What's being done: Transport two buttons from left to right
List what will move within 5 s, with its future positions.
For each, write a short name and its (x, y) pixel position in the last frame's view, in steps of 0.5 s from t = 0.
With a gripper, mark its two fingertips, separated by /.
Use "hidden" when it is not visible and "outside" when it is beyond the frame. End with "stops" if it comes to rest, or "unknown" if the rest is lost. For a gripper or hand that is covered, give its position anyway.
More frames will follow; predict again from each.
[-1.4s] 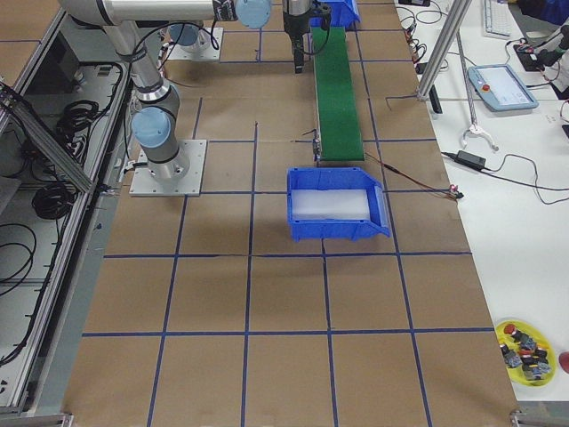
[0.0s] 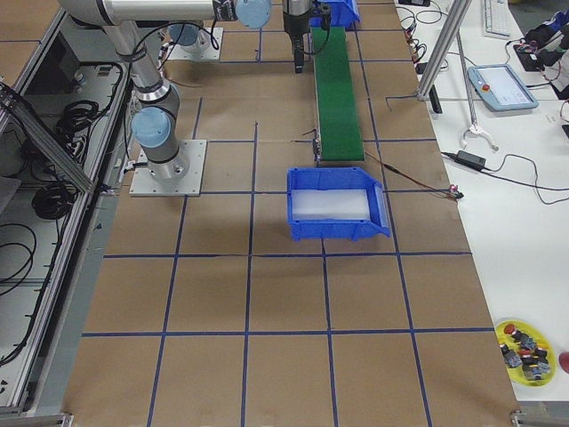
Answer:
robot's left gripper: outside outside outside outside outside outside outside/(317, 6) (312, 7)/(313, 16) (308, 10)/(309, 18) (310, 12)/(311, 17) (317, 5)/(318, 9)

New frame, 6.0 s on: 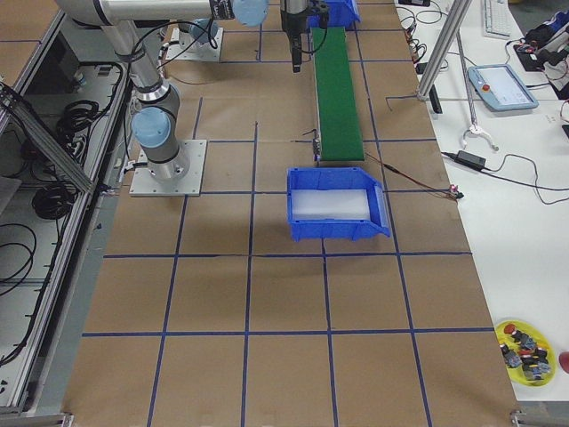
yellow push button: hidden hidden (331, 17) (330, 25) (329, 33) (328, 38) (329, 42) (329, 45) (330, 49) (330, 52) (330, 55)
robot's left gripper: outside outside/(333, 2) (331, 23)/(331, 28) (327, 35)/(327, 40) (328, 31)/(329, 40) (332, 23)/(333, 33) (337, 3)/(339, 13) outside outside outside (331, 1)/(332, 9)

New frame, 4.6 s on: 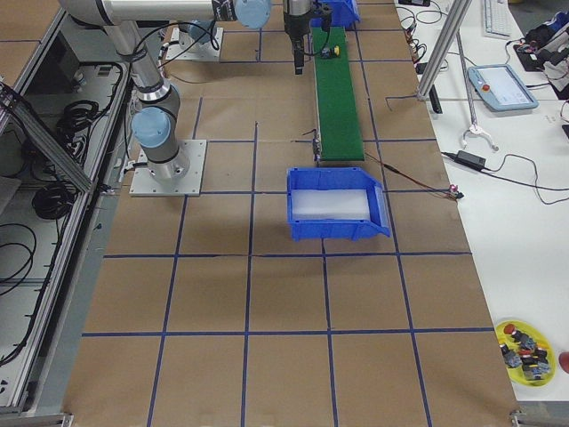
yellow push button: (330, 52) (330, 56) (331, 60) (331, 63) (332, 66) (332, 69) (332, 72) (333, 75) (333, 78) (333, 81) (334, 85)
red push button: hidden hidden hidden hidden hidden hidden hidden hidden (333, 8) (330, 22) (330, 28)
robot's left gripper: outside/(332, 2) (331, 3)/(332, 12) (330, 9)/(331, 17) (331, 12)/(332, 16) (332, 6)/(333, 9) outside outside outside/(333, 2) (332, 11)/(333, 15) (330, 24)/(331, 29) (329, 33)/(330, 37)

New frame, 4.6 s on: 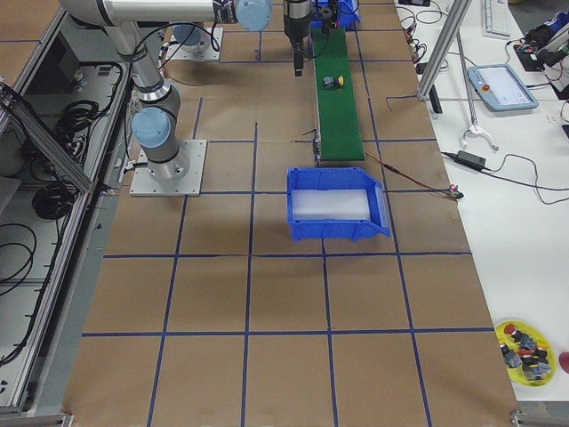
yellow push button: (333, 82) (334, 85) (334, 89) (335, 92) (335, 95) (335, 99) (336, 104) (336, 108) (337, 112) (337, 116) (341, 117)
red push button: (330, 24) (330, 29) (330, 33) (330, 36) (330, 39) hidden hidden hidden hidden hidden hidden
robot's left gripper: (330, 27)/(331, 32) (330, 33)/(331, 38) (331, 25)/(334, 36) (332, 16)/(334, 27) outside/(321, 9) outside/(313, 2) stops
robot's right gripper: (297, 59)/(298, 76) (297, 59)/(298, 76) (297, 58)/(298, 76) (298, 58)/(299, 75) (298, 58)/(299, 76) (301, 60)/(303, 78) (319, 71)/(321, 89) (336, 82)/(339, 100) (337, 93)/(339, 111) (334, 107)/(337, 124) (334, 116)/(335, 129)

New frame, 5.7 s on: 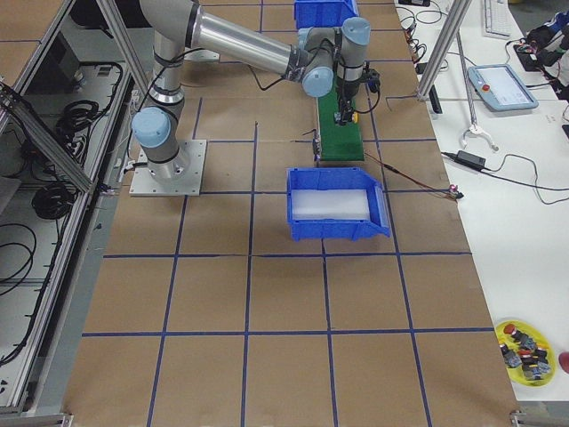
yellow push button: (346, 117) (338, 145) (330, 172) (323, 196) (320, 202) (317, 207) stops
robot's right gripper: (342, 119)/(345, 126) (338, 147)/(342, 156) (321, 179)/(324, 190) (318, 197)/(320, 207) (314, 203)/(316, 213) (313, 202)/(315, 216) (316, 194)/(321, 217) (333, 168)/(337, 190) (340, 121)/(342, 141) (334, 78)/(336, 95) (327, 80)/(328, 98)

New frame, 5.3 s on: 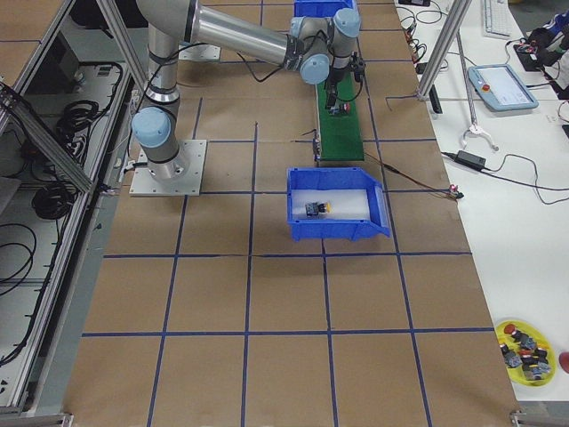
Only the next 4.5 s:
red push button: (339, 109) (339, 111) (339, 115) (340, 119) (344, 132) (349, 148) (354, 163) (353, 185) (352, 204) (349, 209)
robot's right gripper: (326, 91)/(327, 109) (332, 100)/(333, 117) (335, 106)/(336, 123) (333, 118)/(334, 127) (336, 117)/(336, 124) (347, 130)/(347, 139) (347, 167)/(349, 177) (352, 191)/(354, 201) (343, 201)/(345, 211) (342, 202)/(344, 215)

